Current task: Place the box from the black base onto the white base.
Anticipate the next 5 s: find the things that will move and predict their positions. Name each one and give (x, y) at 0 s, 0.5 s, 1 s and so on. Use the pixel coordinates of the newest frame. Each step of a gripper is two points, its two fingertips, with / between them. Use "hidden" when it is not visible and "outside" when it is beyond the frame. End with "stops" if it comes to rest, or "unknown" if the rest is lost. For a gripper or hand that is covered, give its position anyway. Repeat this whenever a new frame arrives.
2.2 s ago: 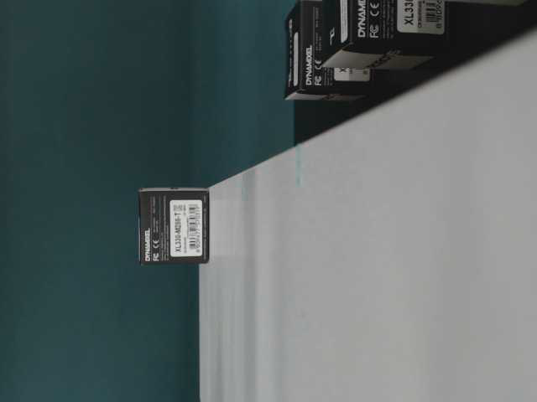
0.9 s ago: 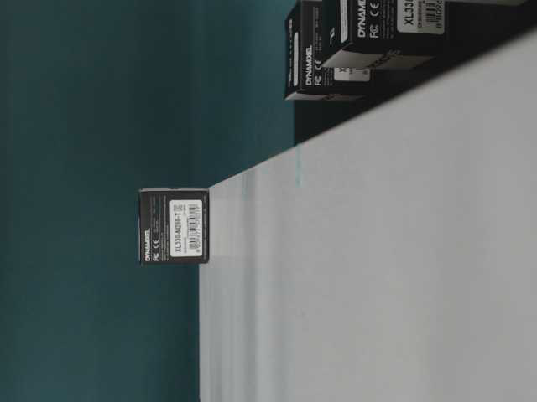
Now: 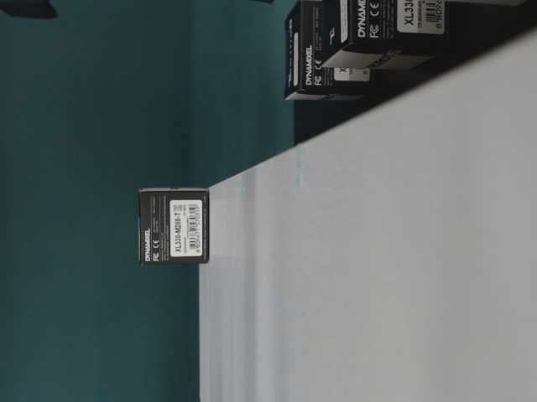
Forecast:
black Dynamixel box: (327, 51) (327, 51) (326, 54) (326, 54) (309, 51) (265, 40) (222, 30) (164, 65) (124, 138) (115, 210) (150, 232)
black robot gripper: outside (347, 4)/(316, 12) (357, 45)/(324, 60) (357, 46)/(325, 59) (340, 44)/(312, 57) (298, 36)/(277, 53) (255, 29)/(242, 49) (195, 68)/(187, 83) (154, 143)/(150, 149) (146, 215)/(143, 213) (183, 236)/(175, 232)

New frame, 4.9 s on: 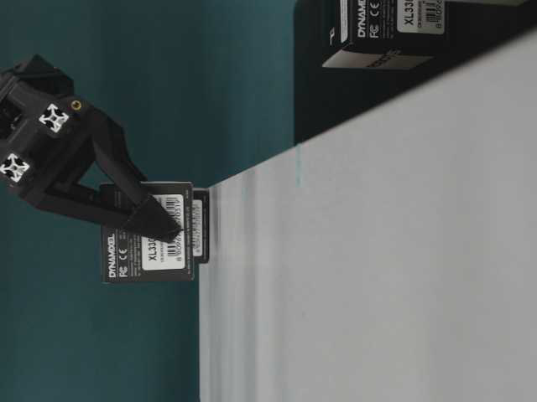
black Dynamixel box: (147, 232) (161, 232) (176, 233) stops
black robot gripper: (180, 236)/(173, 232) (194, 237)/(186, 232) (209, 237)/(199, 233) (203, 227)/(189, 223) (166, 202)/(159, 200) (132, 123)/(136, 125) (117, 45)/(123, 46) outside outside outside outside

